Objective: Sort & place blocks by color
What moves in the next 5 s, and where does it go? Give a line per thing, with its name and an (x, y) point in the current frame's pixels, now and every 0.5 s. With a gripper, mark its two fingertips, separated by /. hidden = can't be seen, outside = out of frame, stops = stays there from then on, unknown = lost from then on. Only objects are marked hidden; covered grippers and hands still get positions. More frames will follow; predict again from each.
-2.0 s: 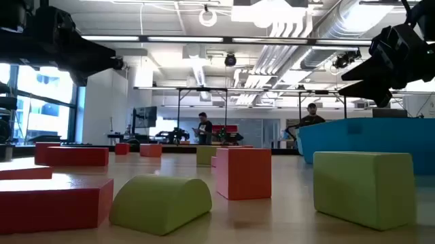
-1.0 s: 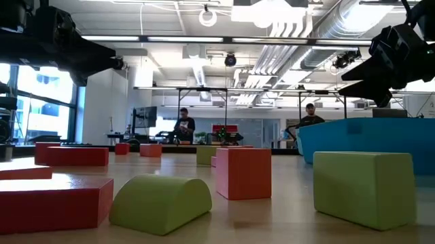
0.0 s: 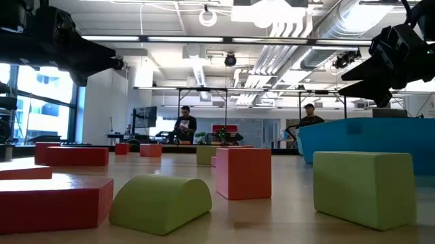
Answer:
robot's left gripper: (123, 64)/(122, 58) (123, 64)/(123, 58) (121, 45)/(120, 33) (109, 9)/outside (127, 25)/(129, 17) (143, 57)/(143, 49) (131, 105)/(129, 98) (111, 137)/(108, 133) (104, 152)/(100, 151) (88, 166)/(81, 168) (85, 167)/(84, 167)

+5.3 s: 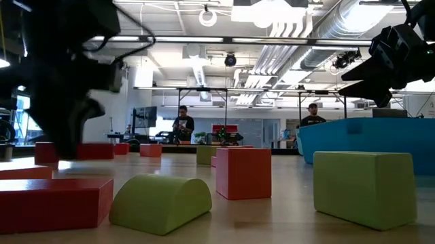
red rectangular block: (84, 152) (148, 97) (202, 48) (215, 23) (223, 9) (222, 14) (221, 23) (221, 24) (221, 24) (220, 27) (224, 38)
robot's left gripper: (93, 160)/(91, 160) (153, 111)/(153, 110) (206, 65)/(208, 62) (227, 30)/(229, 26) (230, 26)/(231, 22) (227, 29)/(227, 25) (225, 36)/(225, 32) (225, 36)/(225, 32) (225, 36)/(225, 32) (225, 37)/(225, 31) (223, 45)/(224, 32)
robot's right gripper: (341, 81)/(338, 94) (341, 81)/(338, 94) (341, 80)/(338, 93) (333, 49)/(332, 69) (344, 2)/(336, 25) outside/(309, 18) (262, 2)/(263, 25) (227, 9)/(231, 31) (225, 18)/(227, 29) (226, 20)/(227, 26) (228, 29)/(229, 33)

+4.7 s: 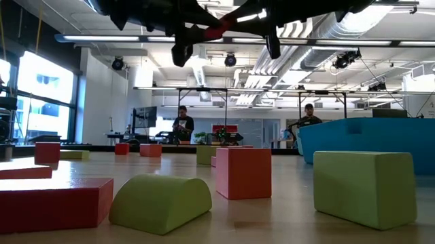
red rectangular block: (220, 28) (226, 45) (249, 84) (289, 97) (317, 113) hidden hidden hidden hidden hidden hidden
robot's left gripper: (224, 40)/(226, 31) (218, 56)/(220, 42) (207, 72)/(213, 60) (197, 84)/(204, 75) (178, 97)/(189, 91) (169, 126)/(182, 121) (163, 131)/(177, 127) (156, 120)/(170, 118) (143, 119)/(152, 118) (137, 115)/(130, 113) (103, 118)/(79, 114)
robot's right gripper: (226, 24)/(227, 28) (232, 39)/(233, 43) (251, 77)/(253, 79) (287, 90)/(289, 90) (315, 108)/(317, 107) (326, 124)/(328, 124) (324, 125)/(331, 123) (322, 125)/(332, 123) (321, 123)/(331, 122) (303, 97)/(313, 100) (287, 85)/(298, 91)

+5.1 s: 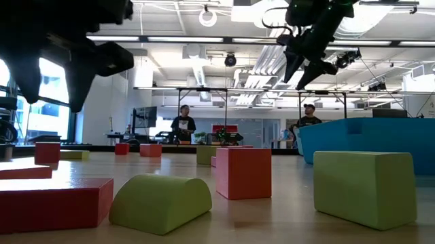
flat orange block: (22, 171) (22, 171) (22, 171) (22, 171) (37, 169) (150, 127) (195, 98) (224, 72) (242, 54) (246, 49) (254, 57)
robot's left gripper: (100, 119)/(73, 114) (92, 125)/(59, 124) (75, 161)/(31, 167) (73, 182)/(36, 191) (87, 178)/(69, 183) (160, 138)/(154, 139) (206, 104)/(207, 105) (225, 81)/(228, 81) (235, 59)/(238, 60) (238, 53)/(241, 54) (235, 53)/(241, 55)
robot's right gripper: (285, 83)/(296, 89) (281, 79)/(293, 86) (280, 77)/(292, 84) (280, 76)/(292, 83) (280, 76)/(292, 83) (275, 67)/(286, 78) (266, 53)/(274, 68) (250, 39)/(257, 55) (249, 44)/(258, 59) (248, 45)/(250, 49) (253, 54)/(255, 57)

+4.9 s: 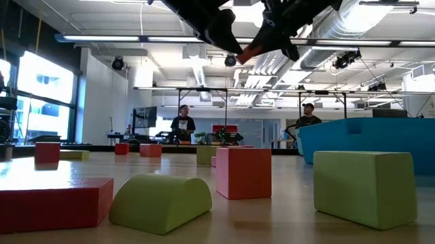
flat orange block: (250, 53) (270, 73) (294, 89) (332, 95) (362, 89) (369, 103) (374, 119) hidden hidden hidden hidden
robot's left gripper: (236, 53)/(241, 55) (227, 57)/(233, 59) (210, 64)/(217, 67) (200, 67)/(206, 70) (200, 69)/(207, 71) (201, 69)/(207, 71) (203, 69)/(209, 71) (207, 71)/(212, 72) stops
robot's right gripper: (250, 50)/(252, 53) (272, 73)/(273, 75) (296, 88)/(298, 89) (334, 92)/(336, 93) (362, 85)/(364, 86) (368, 99)/(371, 99) (370, 124)/(375, 125) (364, 126)/(376, 128) (360, 121)/(377, 124) (352, 120)/(368, 123) (366, 130)/(382, 131)

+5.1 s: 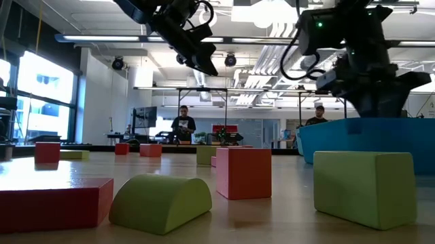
small green block: (207, 156) (207, 156) (207, 156) (207, 156) (207, 156) (207, 156) (207, 156) (210, 155) (213, 154) (217, 144) (223, 99)
robot's left gripper: (209, 71)/(214, 73) (209, 76)/(214, 77) (215, 81)/(220, 80) (206, 88)/(216, 83) (203, 91)/(215, 86) (202, 113)/(216, 110) (204, 137)/(218, 135) (207, 148)/(221, 146) (206, 155)/(218, 155) (223, 148)/(230, 146) (226, 108)/(231, 104)
robot's right gripper: (377, 132)/(394, 131) (395, 132)/(410, 129) (354, 110)/(363, 111) (337, 97)/(343, 99) (330, 96)/(336, 99) (327, 96)/(333, 99) (325, 96)/(331, 99) (325, 96)/(331, 99) (324, 96)/(330, 99) (323, 95)/(329, 98) (301, 88)/(308, 94)

